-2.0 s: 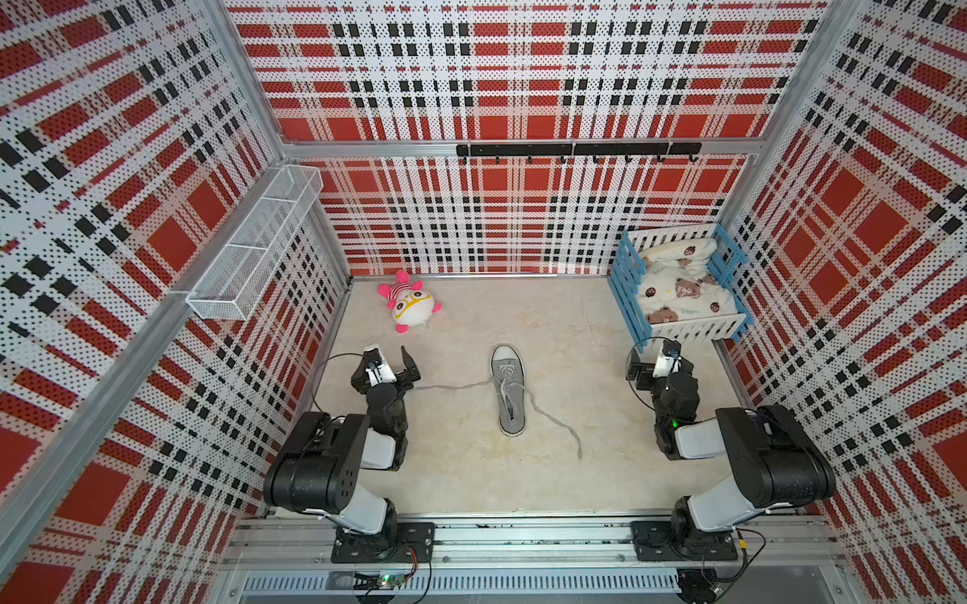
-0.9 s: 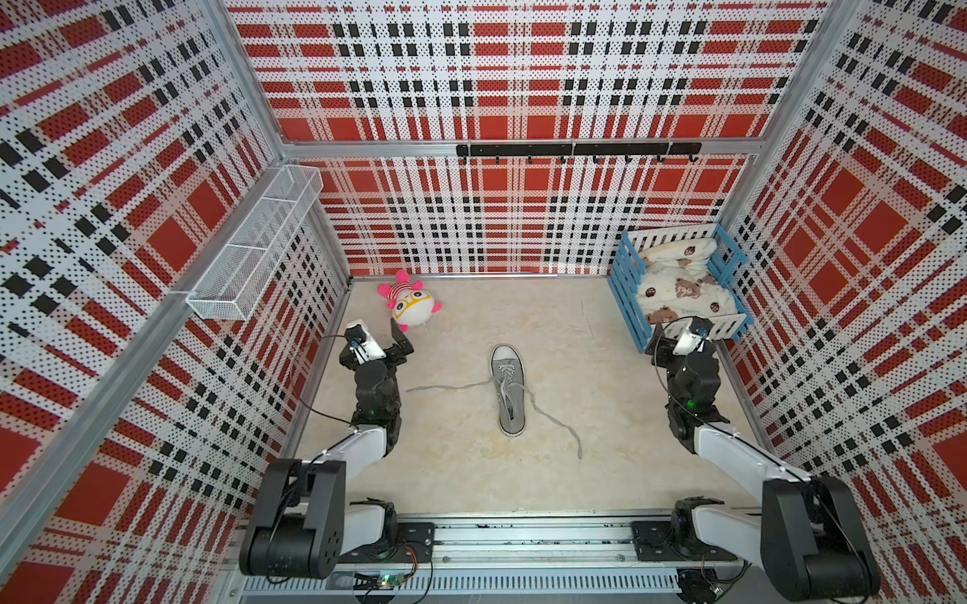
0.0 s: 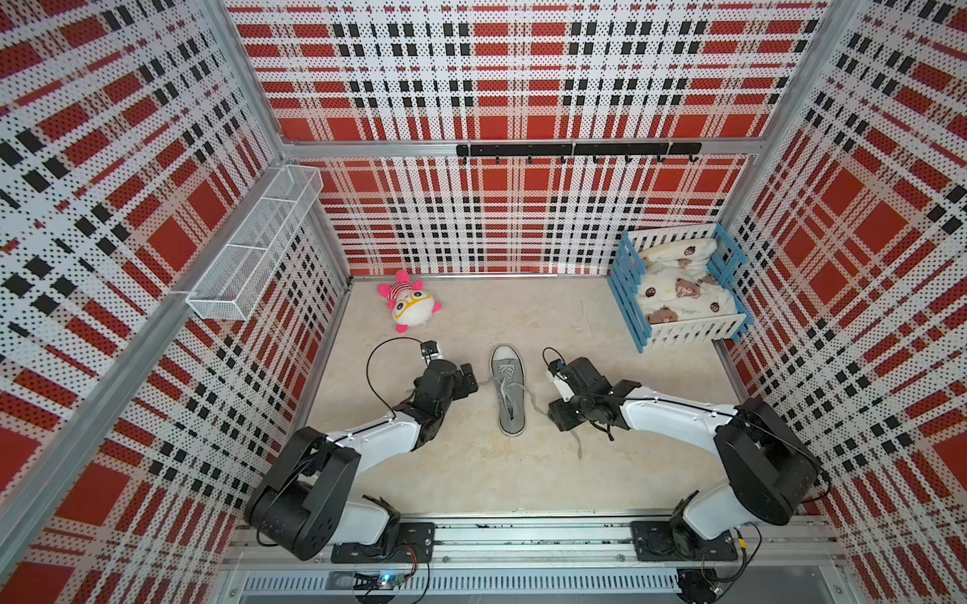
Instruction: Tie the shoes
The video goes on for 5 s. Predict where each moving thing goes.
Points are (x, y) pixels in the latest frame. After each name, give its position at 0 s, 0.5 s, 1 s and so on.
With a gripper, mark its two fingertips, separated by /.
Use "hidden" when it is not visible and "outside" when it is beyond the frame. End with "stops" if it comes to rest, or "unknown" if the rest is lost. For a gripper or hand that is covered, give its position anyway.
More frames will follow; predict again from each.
robot's left gripper: (435, 377)/(469, 367) (431, 379)/(464, 369) (428, 387)/(455, 377) (424, 387)/(447, 376) (432, 379)/(444, 375) (440, 376)/(441, 376) (447, 363)/(448, 362) (447, 365)/(448, 365) (453, 367)/(454, 367) (455, 361)/(456, 361) (468, 345)/(469, 345)
robot's right gripper: (550, 415)/(566, 406) (560, 430)/(571, 423) (566, 419)/(567, 419) (561, 403)/(562, 402) (557, 396)/(559, 395) (564, 379)/(566, 379) (525, 345)/(526, 344) (499, 340)/(500, 340) (490, 327)/(491, 328) (482, 347)/(492, 350) (507, 353)/(524, 353)

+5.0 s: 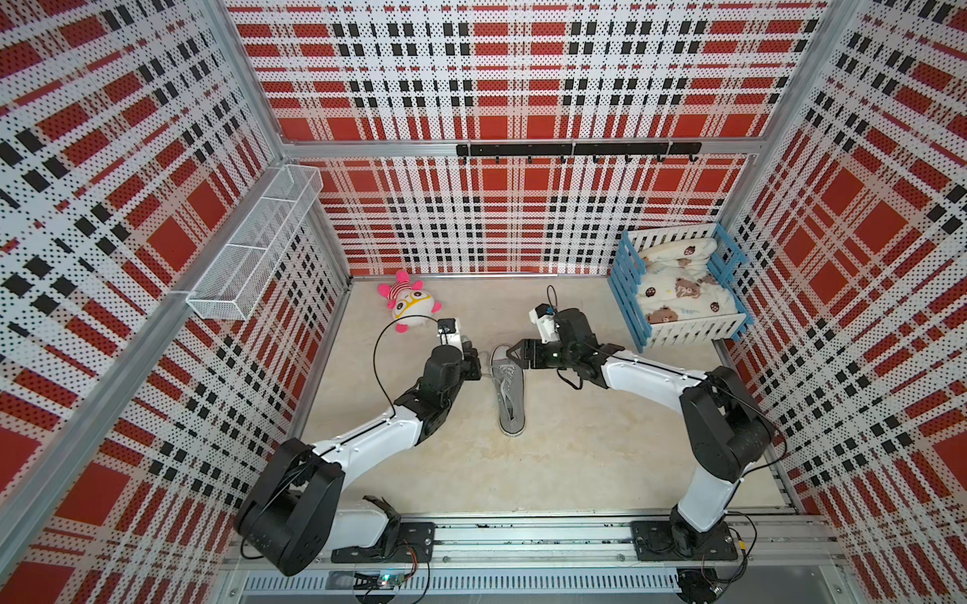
robot's left gripper: (468, 345)/(469, 345) (528, 327)/(529, 328) (530, 345)/(541, 350) (483, 349)/(497, 350) (477, 362)/(490, 361) (483, 368)/(497, 367) (492, 362)/(503, 363) (493, 362)/(497, 362) (487, 374)/(491, 374) (488, 363)/(501, 366) (491, 366)/(505, 371)
robot's right gripper: (507, 353)/(524, 353) (567, 350)/(592, 351) (571, 359)/(594, 359) (538, 370)/(553, 365) (503, 368)/(510, 364) (501, 376)/(505, 373) (503, 376)/(504, 376) (514, 376)/(515, 376) (521, 368)/(522, 368) stops

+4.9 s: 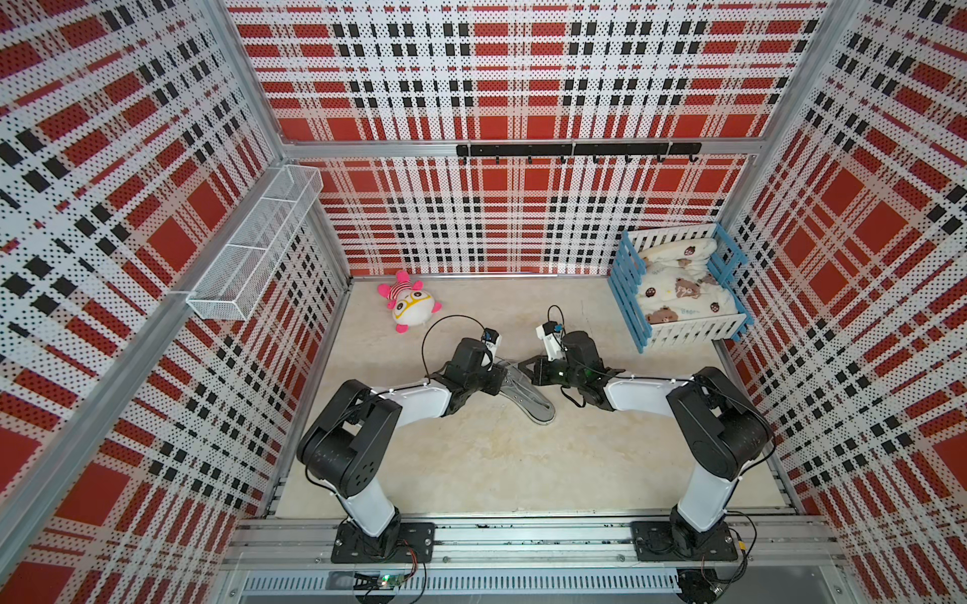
robot's right gripper: (520, 365)/(521, 365) (520, 366)/(521, 366) (519, 366)/(520, 366) (522, 370)/(523, 370) (532, 363)/(534, 363) (535, 371)/(540, 368) (515, 367)/(520, 363) stops

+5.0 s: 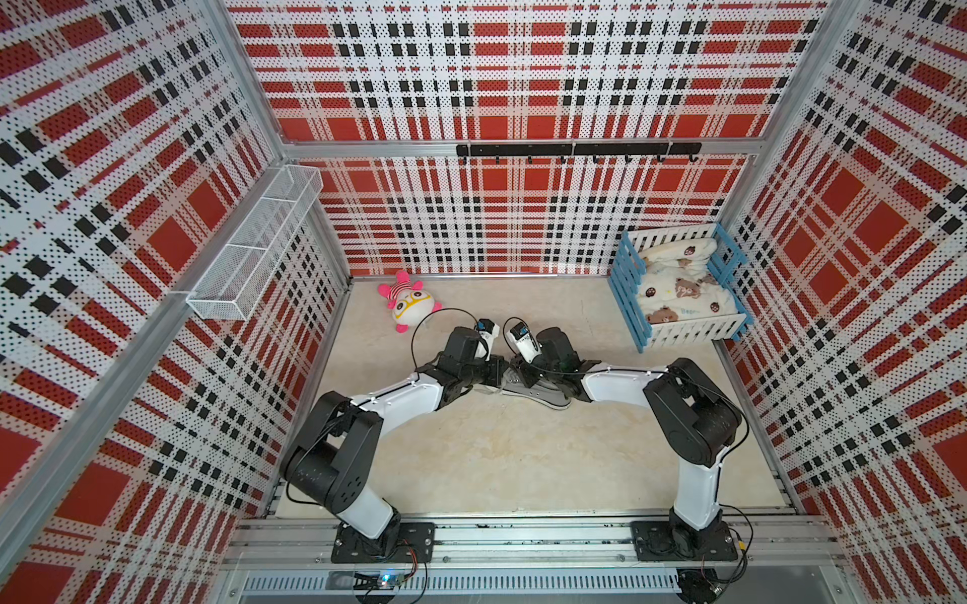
robot's right gripper: (509, 363)/(517, 356) (511, 358)/(512, 357) (524, 363)/(525, 363) (533, 373)/(533, 372) (566, 359)/(577, 359) (553, 394)/(561, 393) (545, 379)/(556, 374) (522, 369)/(531, 364) (518, 371)/(519, 371) (529, 370)/(531, 370) (550, 358)/(556, 356)

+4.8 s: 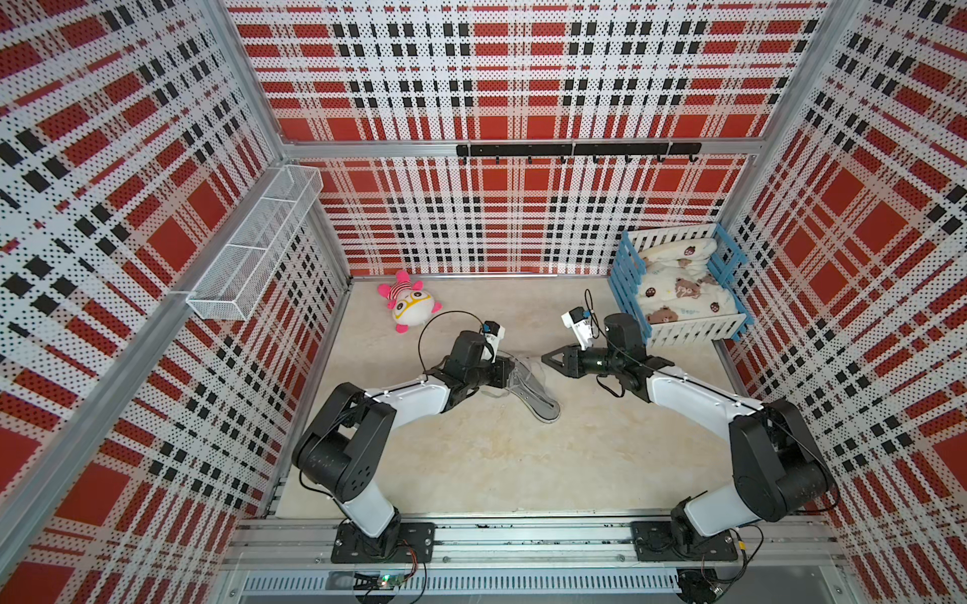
robot's left gripper: (513, 366)/(513, 366) (513, 366)/(514, 366) (514, 368)/(515, 368) (513, 368)/(514, 368) (513, 368)/(514, 368) (511, 370)/(521, 372) (484, 377)/(506, 381) (490, 388)/(511, 397) (500, 392)/(509, 396) (499, 394)/(500, 395) (490, 400)/(490, 400)
robot's right gripper: (541, 359)/(545, 358) (546, 371)/(557, 367) (544, 377)/(557, 372) (543, 388)/(554, 382) (554, 382)/(555, 381) (569, 360)/(570, 360) (567, 359)/(568, 358) (565, 358)/(567, 358) (565, 360)/(566, 360) (572, 359)/(573, 359) (599, 349)/(600, 349)

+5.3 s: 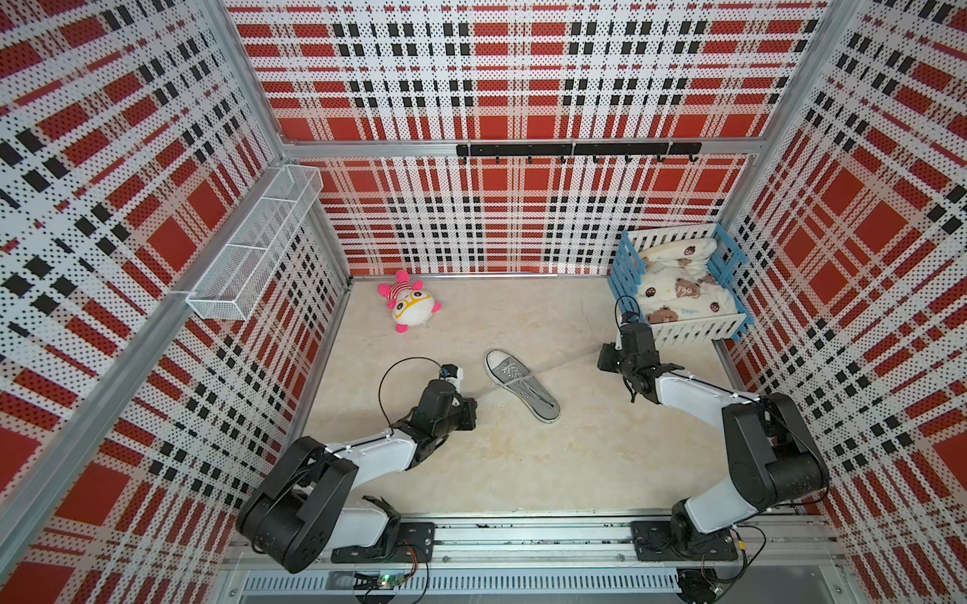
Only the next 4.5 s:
robot's left gripper: (474, 404)/(475, 404) (447, 407)/(448, 406) (460, 390)/(461, 390) (467, 377)/(468, 376) (469, 370)/(470, 370) (472, 370)/(473, 370) (473, 363)/(474, 363) (473, 363)/(473, 363) (473, 364)/(473, 364) (481, 385)/(484, 384)
robot's right gripper: (607, 350)/(608, 350) (607, 352)/(608, 353) (601, 361)/(602, 361) (580, 367)/(597, 365) (541, 408)/(551, 405) (520, 368)/(534, 358) (501, 366)/(510, 356) (498, 371)/(504, 364) (498, 366)/(499, 366) (508, 362)/(509, 361)

